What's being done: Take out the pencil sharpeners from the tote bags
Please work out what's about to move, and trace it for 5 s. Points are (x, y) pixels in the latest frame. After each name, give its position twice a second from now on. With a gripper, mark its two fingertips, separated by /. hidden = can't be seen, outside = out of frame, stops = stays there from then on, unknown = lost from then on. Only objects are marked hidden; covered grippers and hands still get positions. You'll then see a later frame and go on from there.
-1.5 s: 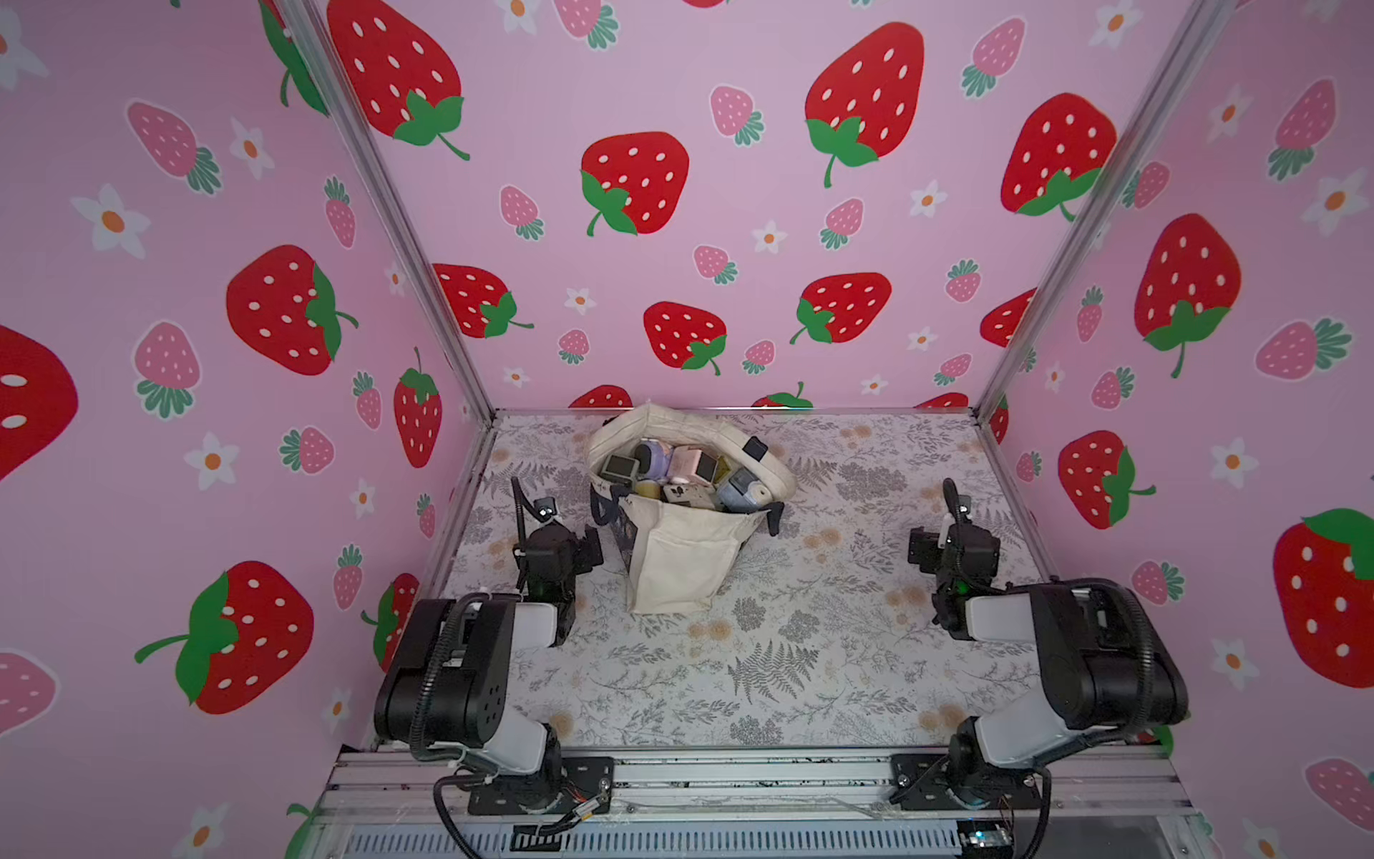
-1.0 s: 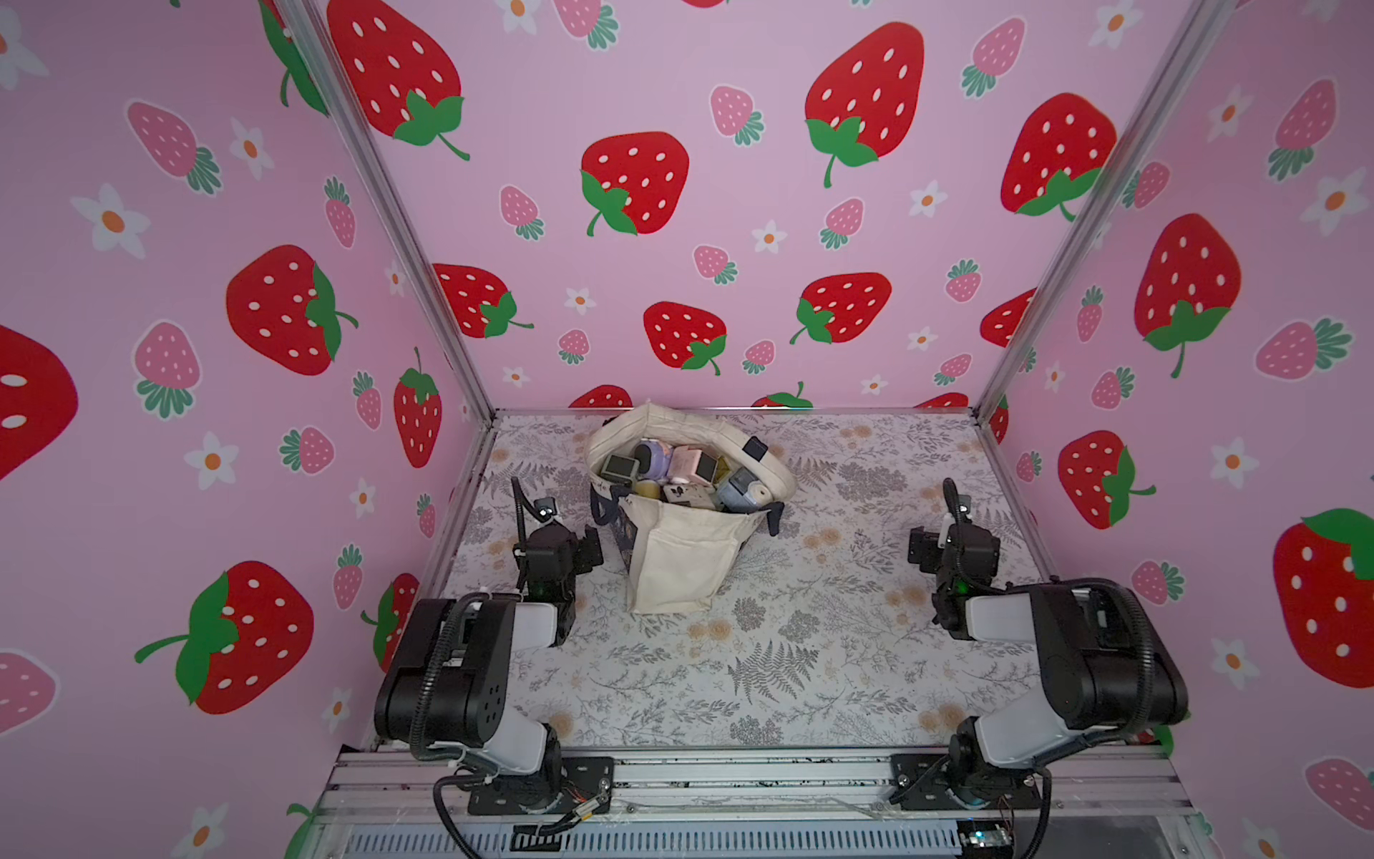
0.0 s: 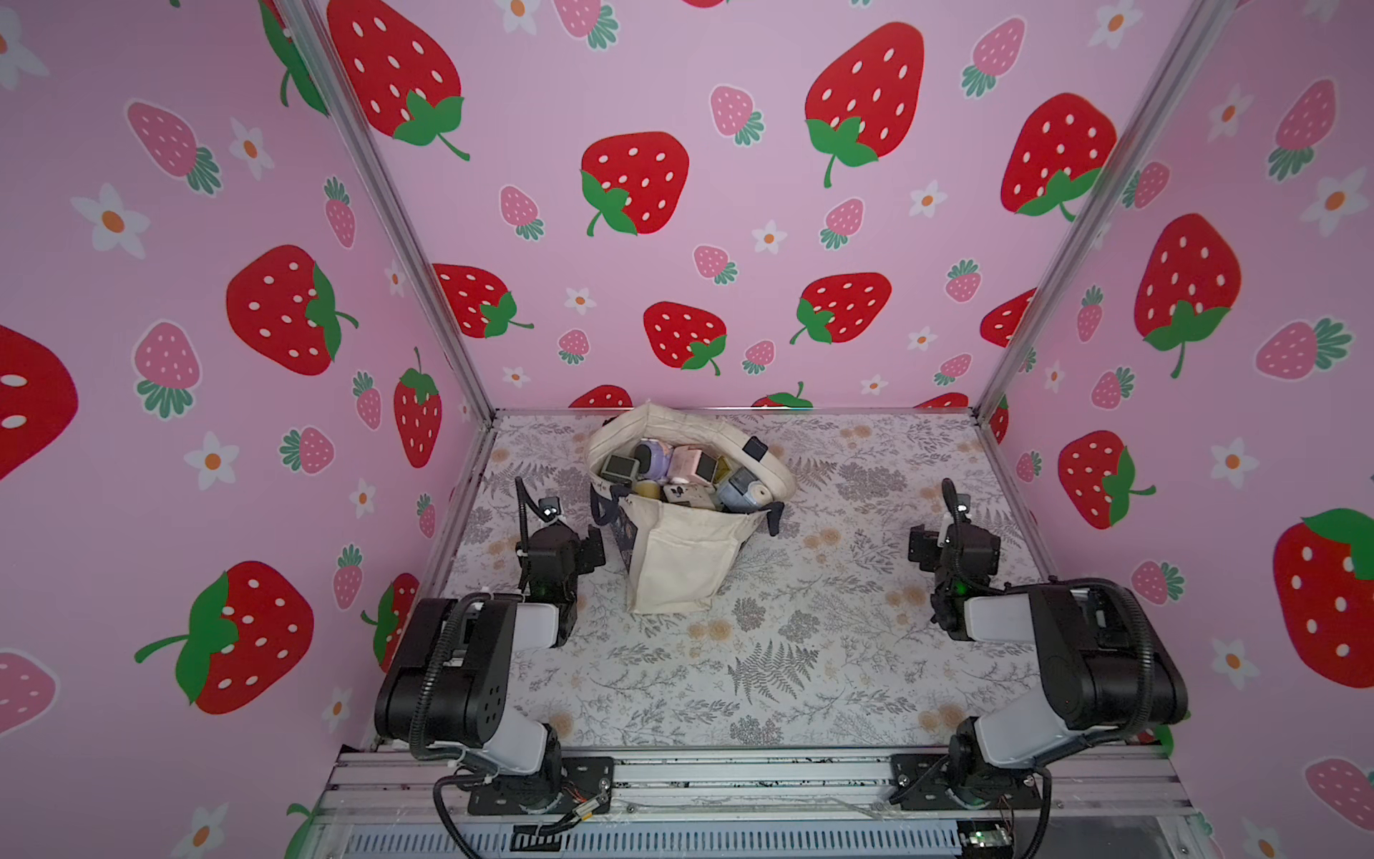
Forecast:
cream canvas tote bag: (685, 507) (685, 507) (685, 507) (685, 507) (685, 507) (685, 507) (671, 514) (654, 523) (641, 531) (646, 536) (646, 541)
pink pencil sharpener: (691, 466) (691, 466) (691, 466) (691, 466) (692, 466) (693, 466) (687, 477) (679, 491) (674, 504) (682, 512) (689, 517)
cream pencil sharpener: (689, 496) (689, 496) (689, 496) (689, 496) (689, 496) (689, 496) (676, 508) (659, 523) (647, 536) (652, 542) (657, 546)
blue pencil sharpener: (743, 492) (743, 492) (743, 492) (743, 492) (743, 493) (743, 494) (730, 513) (713, 537) (701, 559) (705, 571) (708, 578)
robot's left gripper: (541, 536)/(590, 529) (493, 506)/(548, 482) (515, 521)/(557, 496) (548, 499)/(580, 479) (555, 501)/(587, 482) (557, 499)/(589, 480) (571, 485)/(604, 466) (596, 473)/(596, 473) (593, 469)/(593, 469) (605, 472)/(605, 472) (620, 478)/(620, 478)
robot's right gripper: (924, 526)/(978, 536) (924, 521)/(980, 530) (943, 477)/(996, 495) (825, 456)/(862, 464) (775, 480)/(804, 486) (772, 493)/(772, 493) (767, 498)/(768, 498) (759, 509)/(759, 509) (709, 594)/(726, 585) (755, 570)/(787, 551) (707, 561)/(735, 539)

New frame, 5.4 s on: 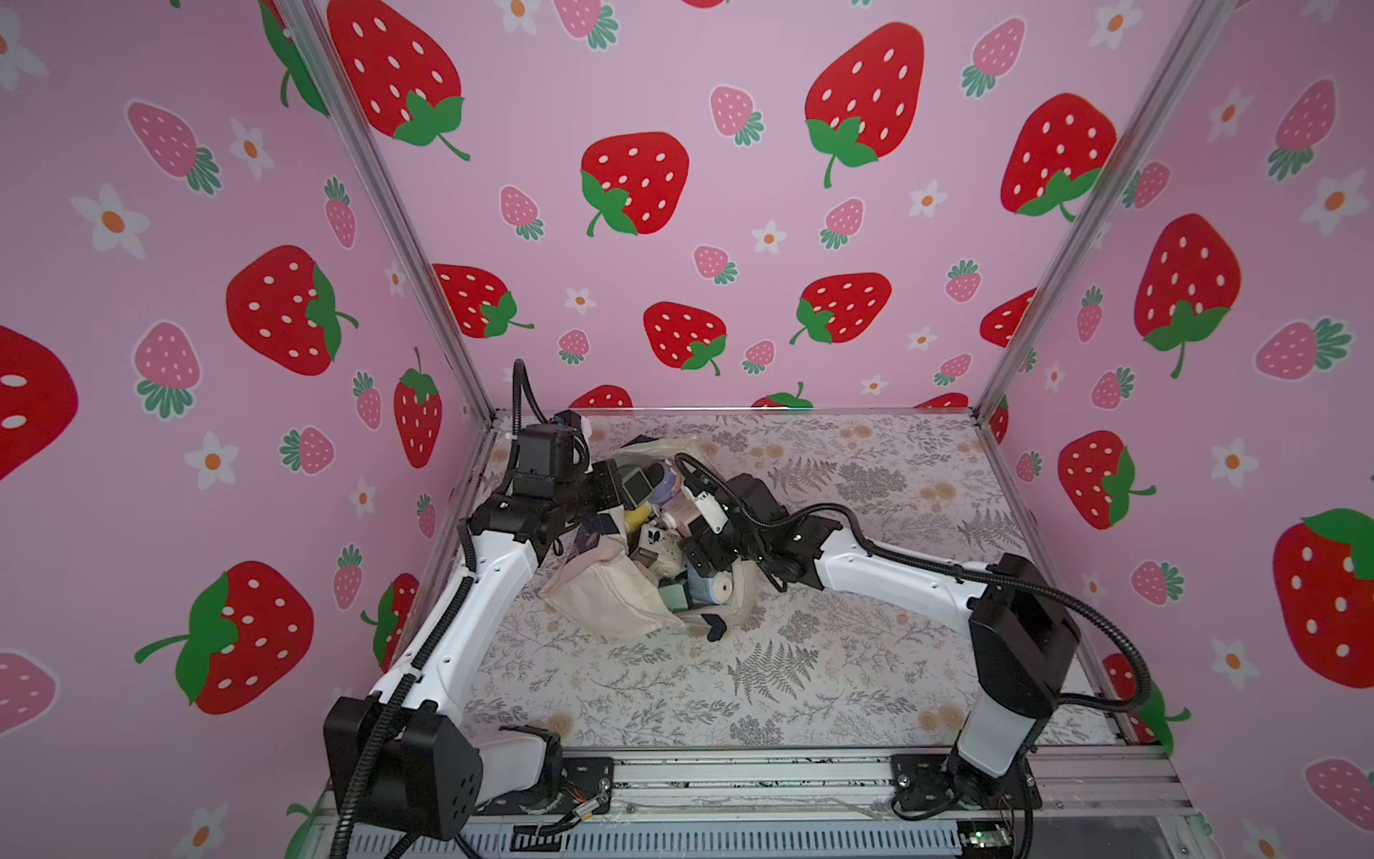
pink pencil sharpener: (687, 515) (687, 515) (696, 511) (736, 487) (804, 444) (793, 443) (768, 449) (763, 460) stops
robot's right gripper: (681, 540)/(722, 510) (676, 522)/(708, 499) (676, 522)/(702, 504) (711, 515)/(737, 492) (818, 445)/(850, 442) (783, 430)/(810, 429) (764, 446)/(789, 445) (752, 461)/(779, 458) (750, 465)/(787, 459) (750, 487)/(787, 476) (725, 521)/(738, 514)

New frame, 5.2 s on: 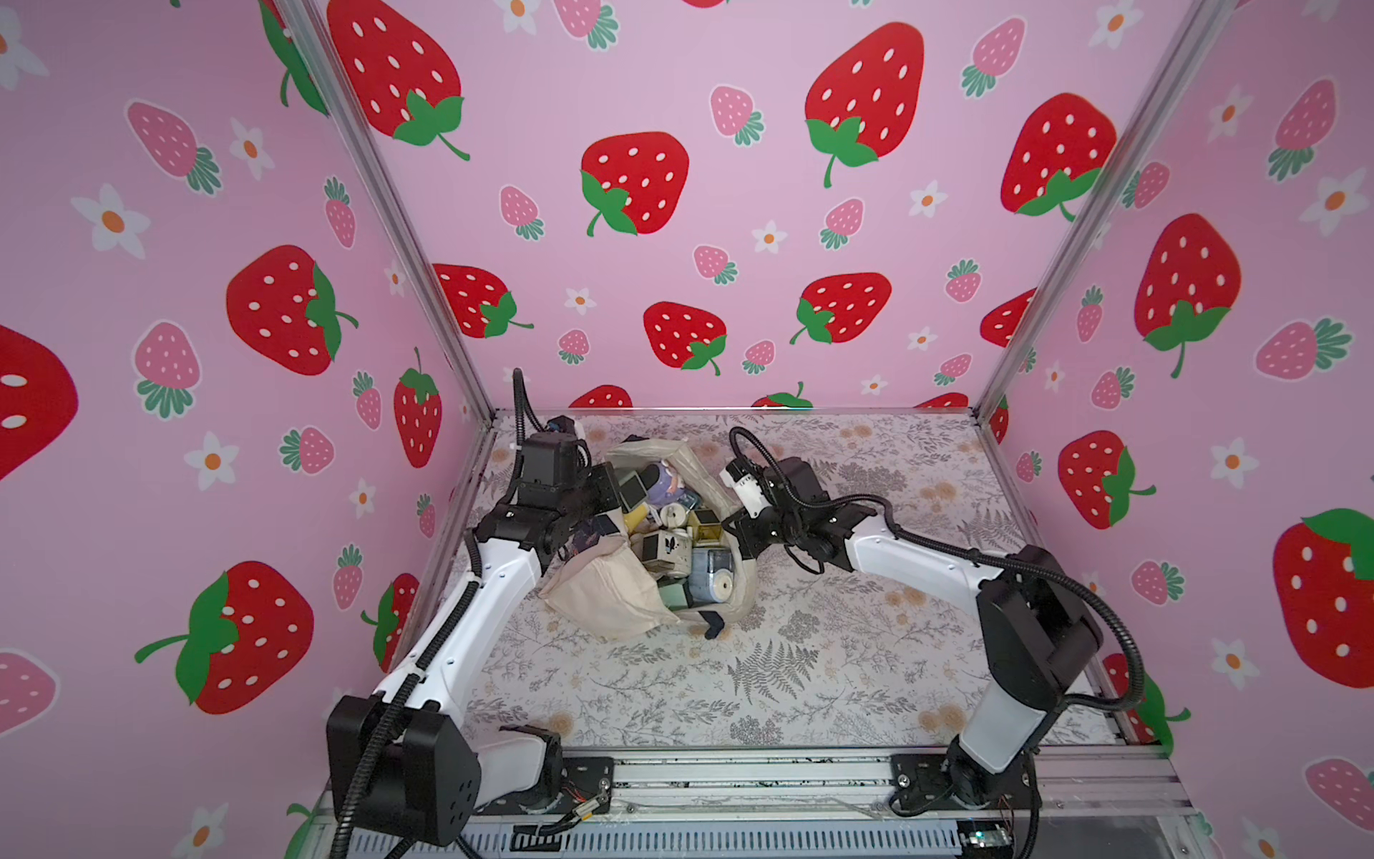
cream pencil sharpener: (666, 552) (668, 563) (668, 563) (668, 563) (668, 563) (668, 563) (688, 545) (713, 522) (749, 504) (785, 487) (807, 477)
robot's right gripper: (723, 526)/(723, 526) (717, 570)/(734, 555) (754, 563)/(774, 539) (716, 596)/(735, 559) (678, 598)/(695, 546) (660, 586)/(673, 545) (664, 578)/(680, 539) (705, 546)/(730, 508) (816, 472)/(854, 468) (803, 460)/(839, 459) (791, 474)/(824, 473)

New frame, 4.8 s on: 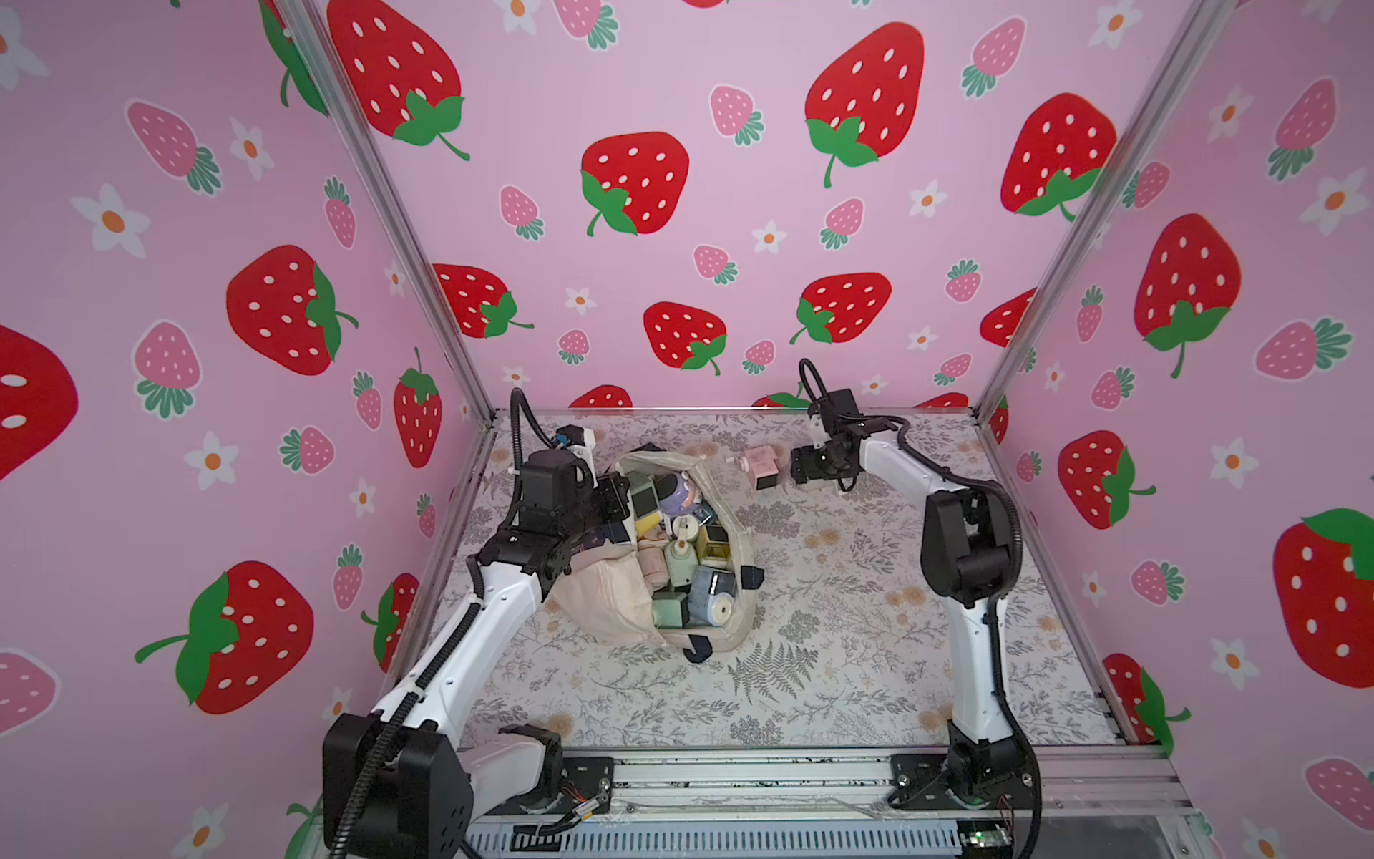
robot's right gripper: (795, 471)/(828, 470) (789, 473)/(823, 472) (788, 476)/(823, 475) (789, 455)/(826, 454) (743, 516)/(779, 502) (688, 596)/(720, 575) (694, 574)/(733, 558) (693, 576)/(739, 560) (692, 589)/(739, 575) (687, 594)/(729, 584) (684, 589)/(712, 582)

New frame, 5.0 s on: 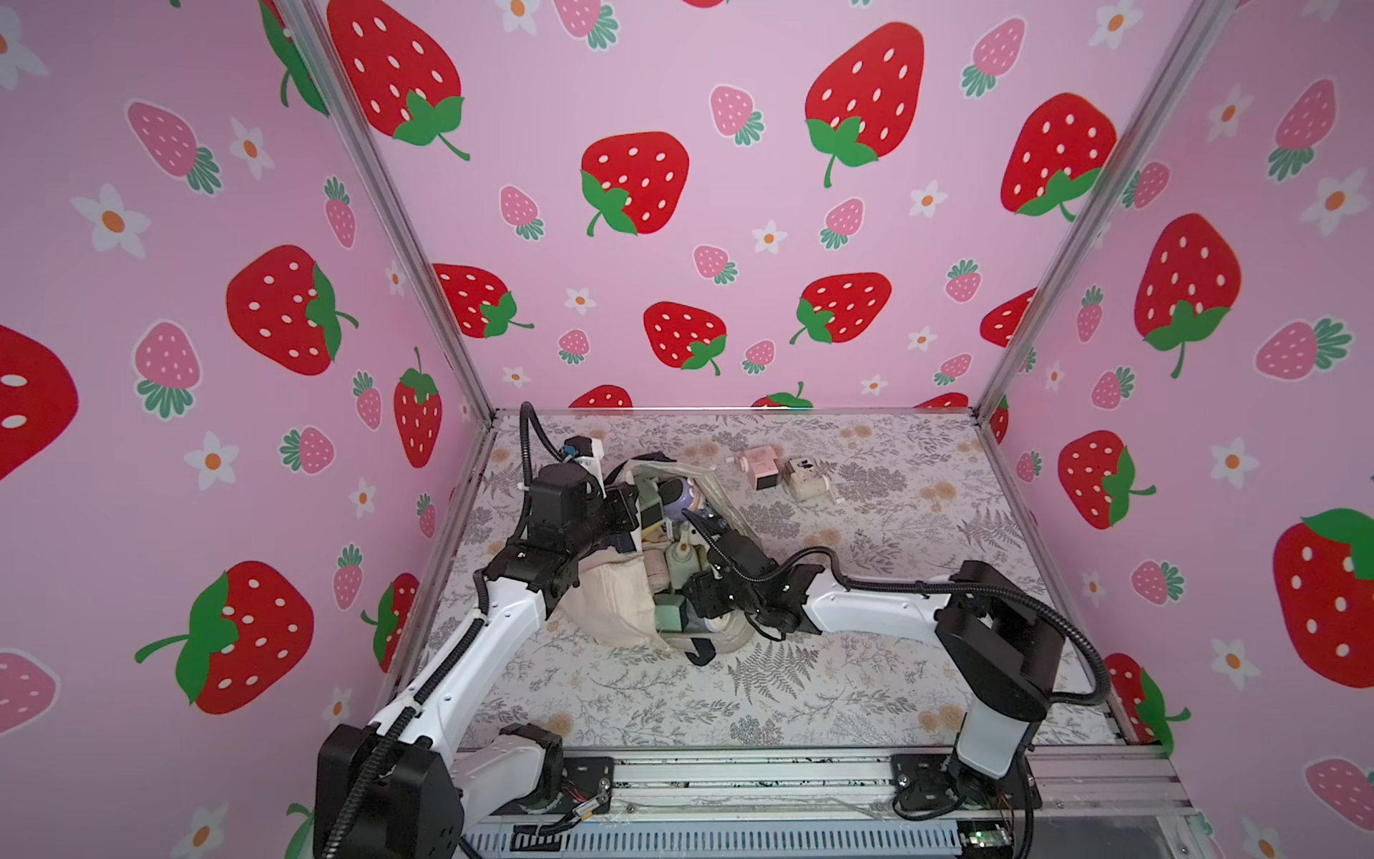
blue pencil sharpener: (711, 603) (711, 603) (764, 565) (816, 527) (859, 491) (861, 473) (859, 476) (852, 475) (853, 479) (859, 479) hidden
robot's right gripper: (684, 589)/(712, 582) (682, 592)/(707, 579) (700, 565)/(725, 546) (810, 495)/(837, 492) (856, 463)/(877, 474) (867, 454)/(881, 469) (863, 452)/(872, 469) (842, 445)/(863, 473) (848, 462)/(880, 487) (851, 439)/(893, 459) (796, 454)/(840, 458)

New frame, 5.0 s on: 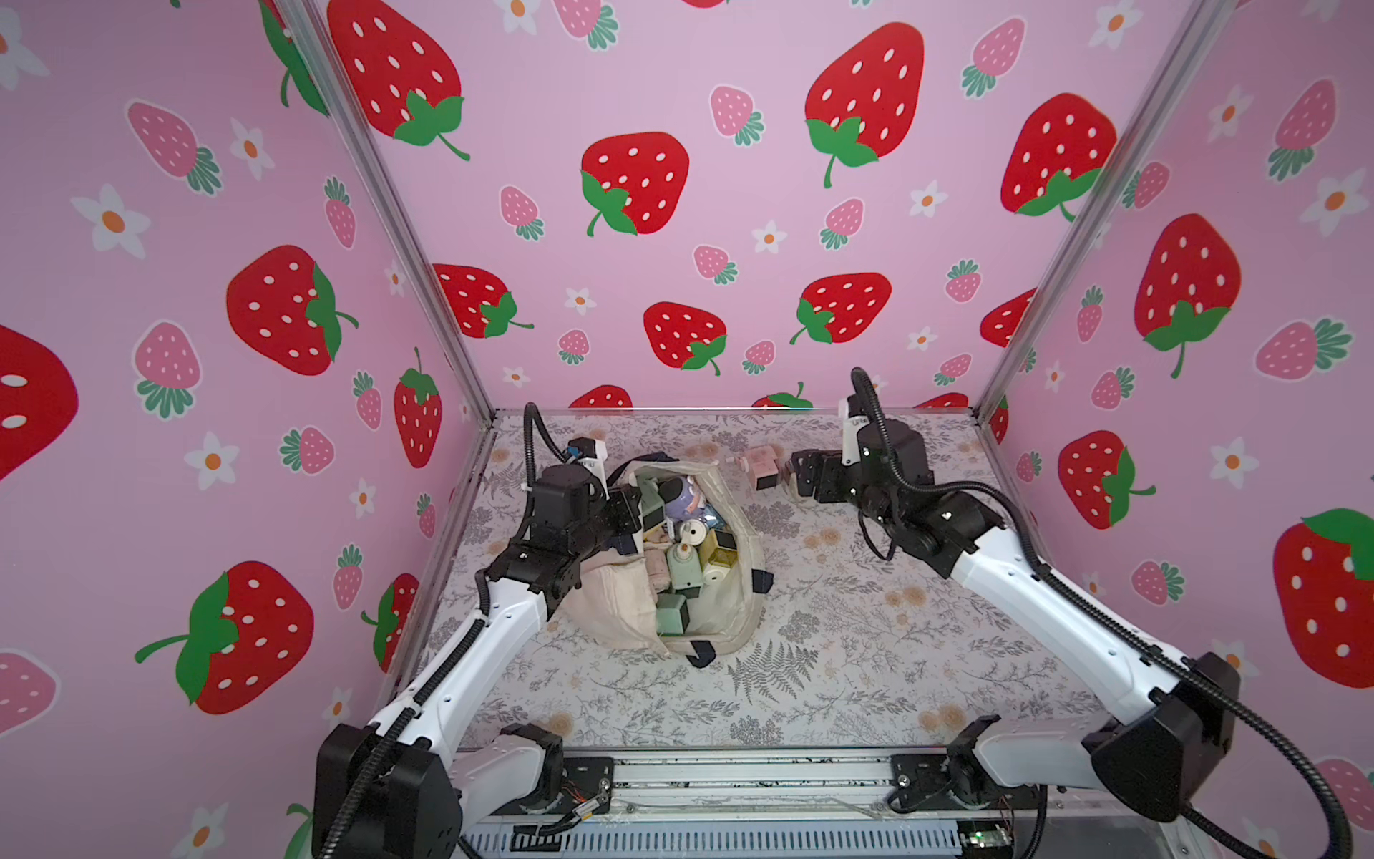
robot's right gripper: (796, 454)/(840, 458) (710, 541)/(748, 523) (663, 570)/(697, 548) (644, 545)/(687, 519) (636, 540)/(674, 513) (642, 530)/(669, 509) (638, 533)/(667, 506) (644, 531)/(665, 509) (655, 542)/(675, 518) (645, 536)/(666, 511) (659, 546)/(678, 521)

